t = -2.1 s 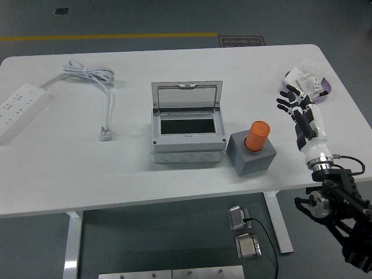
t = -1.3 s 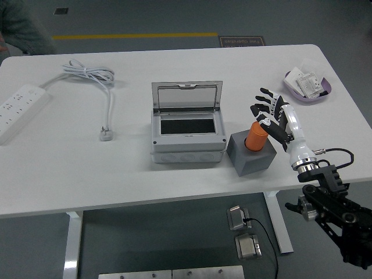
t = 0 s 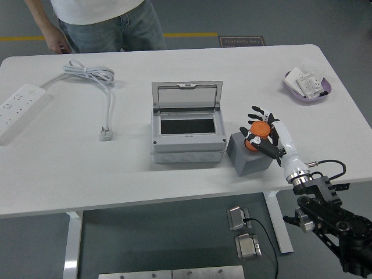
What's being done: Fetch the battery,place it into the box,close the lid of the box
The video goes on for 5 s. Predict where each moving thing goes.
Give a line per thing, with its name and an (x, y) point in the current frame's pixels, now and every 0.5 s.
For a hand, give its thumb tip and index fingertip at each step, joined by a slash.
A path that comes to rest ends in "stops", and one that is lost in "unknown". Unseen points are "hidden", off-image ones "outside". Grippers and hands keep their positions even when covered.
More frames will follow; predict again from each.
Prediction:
orange cylindrical battery: (257, 137) (257, 137) (258, 137) (259, 134) (261, 125) (262, 113) (251, 99) (212, 97) (193, 109) (193, 118) (194, 119)
black and white robot hand: (241, 128)/(252, 107) (240, 128)/(252, 108) (244, 129)/(249, 113) (248, 125)/(246, 115) (249, 116)/(246, 109) (250, 105)/(246, 99) (234, 92)/(229, 86) (193, 94)/(187, 88) (178, 114)/(171, 104) (179, 124)/(173, 115) (180, 125)/(174, 117)
human hand on the left: (70, 51)/(65, 56) (93, 40)/(91, 47) (127, 43)/(123, 48) (150, 51)/(146, 57) (166, 63)/(162, 70) (180, 77)/(174, 86) (174, 80)/(171, 99) (170, 81)/(165, 103) stops
human hand on the right: outside outside outside outside outside (199, 71)/(206, 87) (196, 82)/(200, 103) (197, 79)/(201, 101) stops

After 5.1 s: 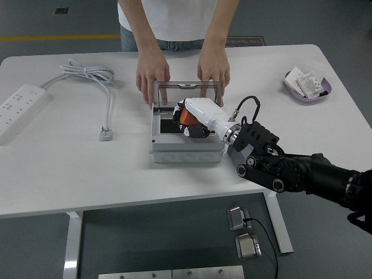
orange cylindrical battery: (194, 119) (191, 119) (196, 124) (198, 126) (198, 126) (198, 126) hidden hidden hidden hidden hidden
black and white robot hand: (180, 125)/(174, 117) (177, 125)/(167, 110) (166, 125)/(160, 109) (170, 119)/(166, 103) (201, 111)/(198, 92) (206, 101)/(204, 79) (230, 102)/(231, 80) (235, 97)/(238, 76) (225, 85)/(229, 67) (206, 70)/(209, 54) (201, 73)/(206, 59)
human hand on the right: (199, 80)/(202, 101) (200, 79)/(202, 101) (200, 79)/(203, 101) (233, 92)/(239, 102) (239, 92)/(253, 103) (208, 79)/(225, 96) (192, 63)/(202, 78) (190, 63)/(194, 78) (191, 80)/(195, 104) stops

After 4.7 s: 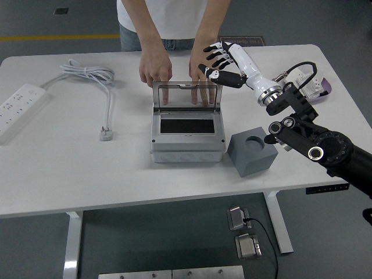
transparent hinged box lid: (187, 96) (187, 96) (187, 102) (187, 120) stops
black and white robot hand: (199, 66)/(203, 51) (203, 78)/(207, 65) (193, 95)/(196, 80) (184, 119)/(185, 102) (206, 124)/(208, 107) (242, 121)/(246, 108) (301, 98)/(305, 90) (323, 106)/(326, 102) (322, 89)/(310, 84) (336, 65)/(306, 60) (354, 35)/(311, 35)
human hand on the left: (171, 78)/(165, 104) (171, 78)/(165, 104) (171, 77)/(165, 104) (172, 77)/(166, 104) (122, 37)/(113, 52) (67, 17)/(69, 27) outside outside outside outside outside
human hand on the right: (191, 77)/(195, 104) (191, 77)/(195, 104) (191, 76)/(194, 101) (192, 77)/(194, 100) (183, 78)/(189, 89) outside outside outside outside outside outside

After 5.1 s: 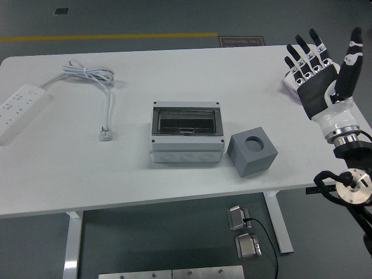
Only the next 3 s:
black and white robot hand: (357, 28)/(312, 30) (320, 30)/(298, 35) (279, 59)/(287, 48) (282, 58)/(311, 27) (295, 67)/(330, 39) (305, 79)/(340, 56) (311, 80)/(340, 63)

